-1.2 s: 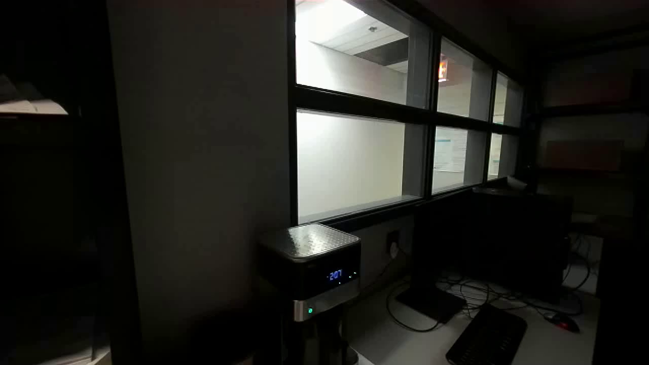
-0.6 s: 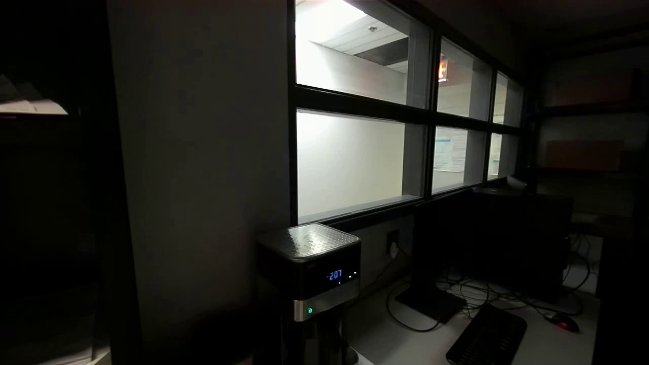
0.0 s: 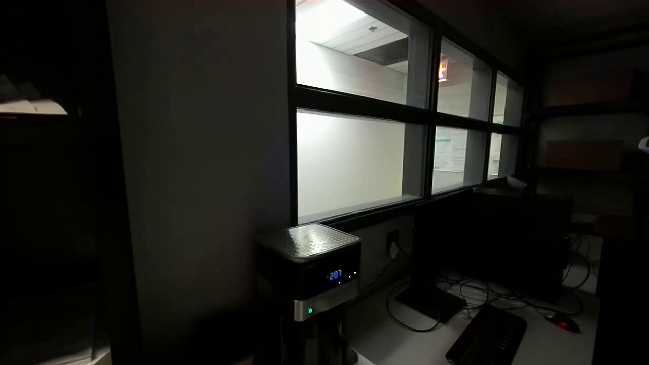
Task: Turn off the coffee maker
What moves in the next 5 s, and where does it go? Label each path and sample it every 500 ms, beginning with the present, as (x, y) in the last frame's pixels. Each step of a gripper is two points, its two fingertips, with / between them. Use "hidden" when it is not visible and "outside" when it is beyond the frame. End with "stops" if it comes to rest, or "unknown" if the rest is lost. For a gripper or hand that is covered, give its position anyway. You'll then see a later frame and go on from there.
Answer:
gripper: outside (607, 272)/(622, 277) (545, 280)/(547, 282) (495, 289)/(495, 289) (450, 285)/(450, 286) (408, 292)/(408, 292) (381, 303)/(381, 304) (363, 311)/(364, 312) (350, 315)/(350, 315) (339, 314)/(339, 314) (330, 313)/(330, 314)

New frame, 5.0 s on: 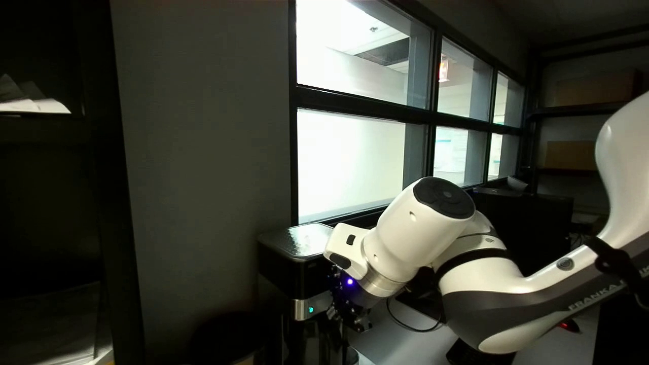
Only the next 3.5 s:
gripper: (330, 313)/(330, 314) (319, 313)/(319, 314) (313, 313)/(313, 313) (311, 312)/(311, 313) (311, 315)/(311, 316) (310, 315)/(311, 316) (309, 312)/(309, 312) (317, 316)/(317, 317)

